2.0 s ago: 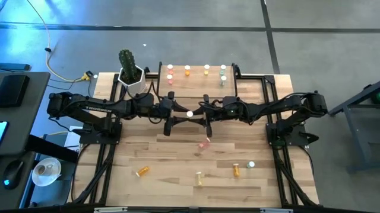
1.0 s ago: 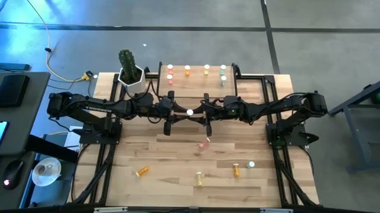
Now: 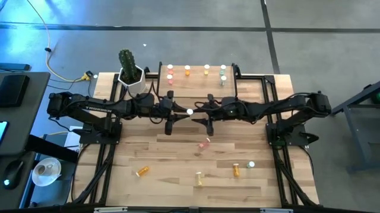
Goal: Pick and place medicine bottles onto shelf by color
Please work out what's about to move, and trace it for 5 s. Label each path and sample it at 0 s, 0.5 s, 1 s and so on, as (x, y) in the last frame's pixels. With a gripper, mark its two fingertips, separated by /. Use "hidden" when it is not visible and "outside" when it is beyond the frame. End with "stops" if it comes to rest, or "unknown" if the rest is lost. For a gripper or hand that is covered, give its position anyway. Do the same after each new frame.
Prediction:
yellow medicine bottle: (190, 114) (189, 111) (190, 110) (191, 109) (191, 108) (191, 107) (192, 104) (194, 101) (198, 93) (206, 79) (210, 72)
robot's left gripper: (190, 112)/(190, 115) (189, 108)/(189, 112) (190, 107)/(191, 111) (191, 106)/(191, 109) (191, 105)/(191, 109) (191, 104)/(191, 107) (191, 104)/(191, 108) (191, 101)/(193, 109) stops
robot's right gripper: (192, 119)/(192, 112) (199, 105)/(199, 97) (190, 105)/(190, 97) (190, 108)/(190, 101) (189, 109)/(189, 102) (189, 108)/(189, 103) (189, 108)/(189, 103) (190, 105)/(190, 101) (195, 92)/(195, 88) (206, 72)/(207, 67) (208, 73)/(210, 69)

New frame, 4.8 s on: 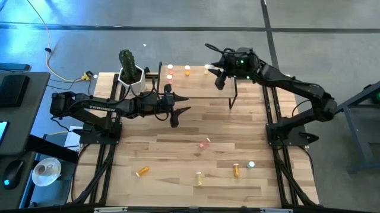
yellow medicine bottle: (211, 70) (209, 75) (208, 79) stops
robot's left gripper: (189, 99)/(191, 107) (189, 99)/(191, 107) (189, 99)/(191, 107) (189, 99)/(191, 107) (189, 99)/(191, 107) (189, 99)/(191, 107) (189, 99)/(191, 107) (185, 105)/(186, 113) (176, 126)/(177, 133) (167, 141)/(168, 148) (150, 156)/(152, 162)
robot's right gripper: (208, 70)/(210, 66) (206, 76)/(208, 73) (205, 80)/(207, 77) (205, 80)/(207, 77) (204, 80)/(207, 76) (205, 79)/(208, 75) (205, 78)/(207, 74) (208, 77)/(211, 72) (209, 105)/(210, 99) (207, 120)/(207, 114) (206, 120)/(206, 114)

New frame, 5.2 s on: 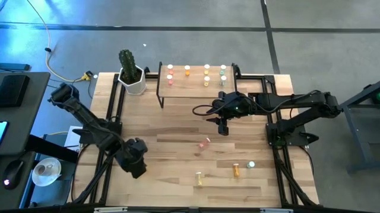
orange medicine bottle: hidden (142, 172) (142, 172) (142, 172) (142, 172) hidden (178, 140) (188, 133) (193, 130) (197, 125) (197, 124)
robot's left gripper: (144, 160)/(146, 166) (139, 163)/(143, 169) (141, 167)/(144, 173) (140, 168)/(143, 174) (141, 169)/(142, 172) (153, 161)/(153, 164) (176, 141)/(175, 145) (191, 129)/(190, 131) (197, 129)/(196, 129) (199, 121)/(198, 121) (199, 121)/(198, 121)
robot's right gripper: (206, 120)/(206, 114) (205, 120)/(206, 113) (205, 119)/(205, 113) (205, 119)/(205, 113) (204, 119)/(205, 113) (205, 123)/(205, 117) (207, 127)/(208, 122) (207, 129)/(208, 126) (203, 130)/(204, 126) (197, 132)/(198, 128) (197, 132)/(197, 129)

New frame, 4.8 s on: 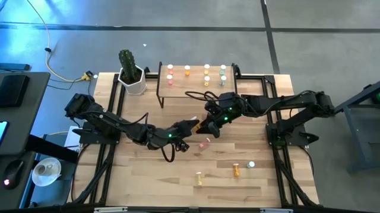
orange medicine bottle: (197, 124) (197, 124) (198, 123) (201, 119) (206, 115) (209, 118) (209, 121) (209, 121) (209, 121) (208, 121) (201, 111)
robot's left gripper: (199, 121)/(198, 121) (199, 121)/(198, 121) (199, 121)/(197, 122) (190, 112)/(192, 118) (198, 115)/(200, 123) (203, 116)/(204, 125) (204, 119)/(205, 127) (204, 118)/(205, 126) (205, 120)/(205, 125) (204, 120)/(204, 125) (200, 115)/(200, 120)
robot's right gripper: (196, 132)/(197, 128) (197, 131)/(197, 129) (197, 130)/(198, 128) (201, 125)/(202, 122) (209, 118)/(209, 114) (211, 121)/(210, 118) (208, 125)/(207, 121) (209, 125)/(208, 122) (209, 125)/(208, 122) (210, 126)/(208, 121) (212, 123)/(211, 115)

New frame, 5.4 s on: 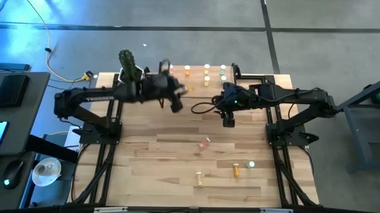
orange medicine bottle: (187, 89) (178, 69) (181, 72) (185, 76) (188, 79) stops
robot's left gripper: (186, 87)/(188, 92) (175, 66)/(177, 70) (179, 65)/(181, 69) (185, 76)/(187, 80) stops

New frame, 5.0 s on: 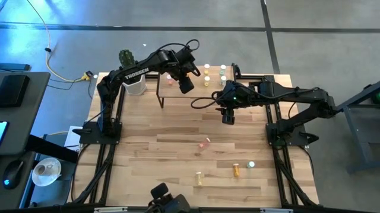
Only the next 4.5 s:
robot's left gripper: (185, 77)/(187, 82) (186, 76)/(188, 82) (183, 75)/(186, 81) (182, 76)/(185, 82) (189, 87)/(190, 94) (199, 105)/(200, 112) (201, 121)/(202, 128) (201, 131)/(201, 138) stops
robot's right gripper: (216, 109)/(217, 101) (216, 109)/(217, 101) (216, 109)/(217, 101) (223, 108)/(225, 100) (238, 120)/(241, 112) (249, 136)/(251, 128) (253, 152)/(254, 144) (253, 162)/(254, 154) (251, 169)/(253, 161) (250, 168)/(251, 161)

